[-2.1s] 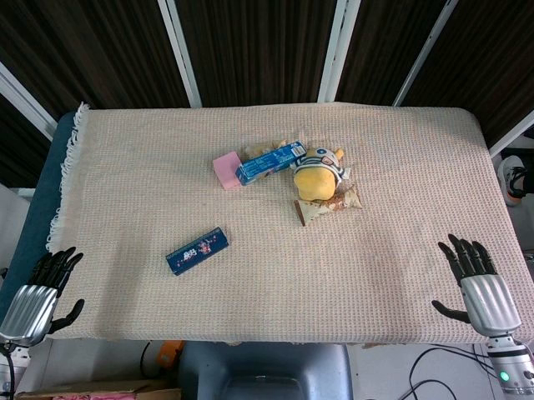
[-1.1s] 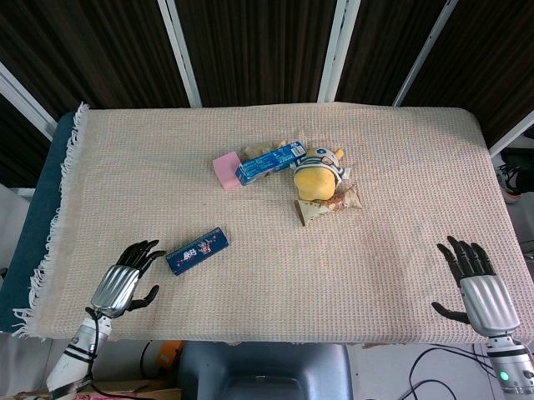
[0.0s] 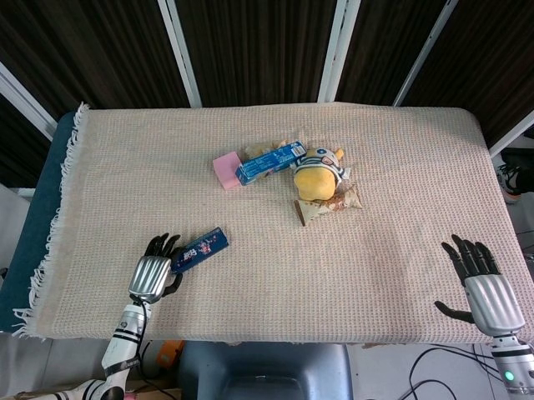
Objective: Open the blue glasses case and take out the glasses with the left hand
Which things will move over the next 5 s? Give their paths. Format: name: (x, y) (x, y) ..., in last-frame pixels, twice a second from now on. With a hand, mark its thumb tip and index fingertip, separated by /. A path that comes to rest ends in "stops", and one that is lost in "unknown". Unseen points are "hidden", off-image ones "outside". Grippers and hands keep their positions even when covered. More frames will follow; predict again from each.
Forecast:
blue glasses case: (197, 251) (197, 251) (197, 251) (197, 251) (197, 251) (196, 251) (195, 250) (194, 249) (193, 244) stops
left robot hand: (180, 273)/(183, 249) (180, 273)/(180, 249) (181, 274)/(182, 251) (180, 272)/(181, 250) (179, 271)/(181, 249) (176, 268)/(179, 248) (171, 264)/(174, 245) (167, 250)/(171, 235) (164, 236)/(164, 210) (164, 248)/(169, 220) (165, 272)/(177, 254)

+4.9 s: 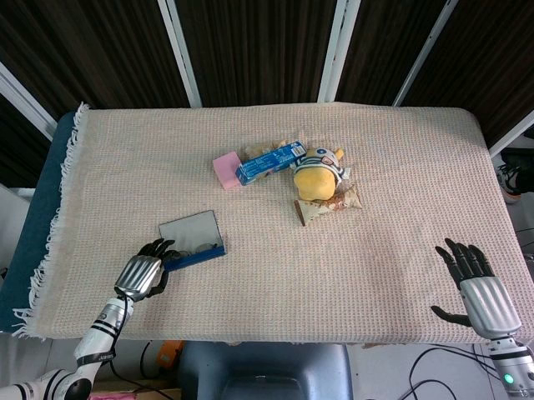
blue glasses case: (192, 241) (191, 242) (180, 259) (180, 278) (183, 283) (191, 285) (198, 286) (206, 282) (211, 271) stops
thin-framed glasses: (193, 253) (193, 254) (189, 268) (193, 281) (198, 281) (204, 280) (208, 276) (212, 267) (214, 254) stops
left robot hand: (166, 271)/(179, 253) (160, 274)/(172, 259) (162, 293)/(174, 282) (171, 319)/(187, 304) (185, 323)/(202, 304) (199, 320)/(217, 300) (211, 309)/(228, 289) (219, 298)/(235, 276) (222, 281)/(237, 257) (218, 269)/(230, 246) (209, 252)/(217, 230)
right robot hand: (431, 307)/(436, 248) (431, 309)/(434, 249) (431, 310)/(433, 250) (431, 312)/(435, 252) (437, 314)/(443, 252) (441, 314)/(448, 252) (444, 313)/(453, 251) (447, 312)/(456, 250) (449, 312)/(460, 249) (449, 312)/(460, 249) (445, 312)/(455, 250)

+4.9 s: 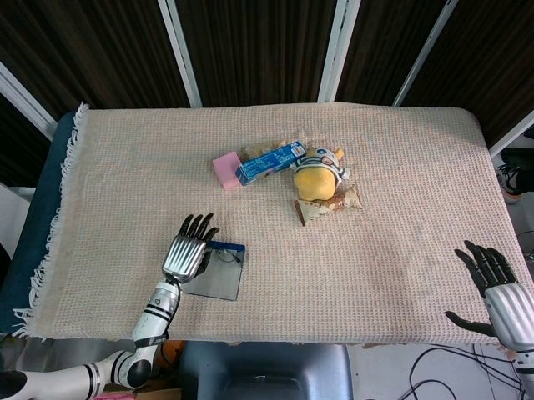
blue glasses case: (213, 269) (213, 269) (213, 269) (213, 271) (212, 272) (211, 268) (211, 260) (208, 248) (205, 243) (194, 234) (175, 226)
thin-framed glasses: (214, 253) (214, 253) (214, 254) (214, 255) (213, 256) (213, 253) (213, 246) (212, 243) (210, 262) (209, 273) (209, 273)
left robot hand: (209, 252)/(218, 229) (209, 251)/(216, 233) (210, 251)/(215, 236) (210, 251)/(215, 238) (210, 251)/(215, 238) (209, 247)/(215, 235) (209, 240)/(214, 228) (205, 231)/(210, 220) (201, 226)/(204, 215) (189, 216)/(192, 206) (169, 210)/(171, 195)

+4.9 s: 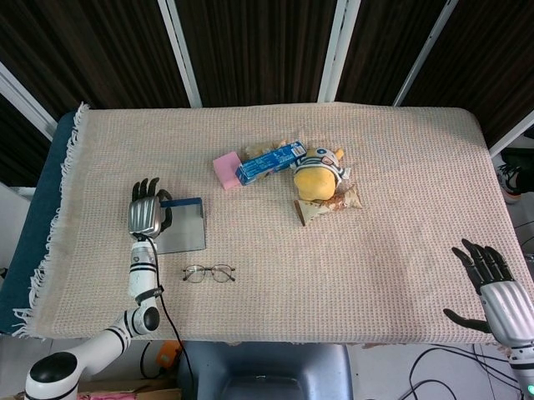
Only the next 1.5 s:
left robot hand: (169, 208)/(171, 198) (173, 219)/(169, 184) (140, 262)/(140, 222) (107, 304)/(111, 261)
right robot hand: (444, 310)/(452, 248) (443, 310)/(451, 249) (437, 311)/(442, 251) (431, 312)/(432, 253)

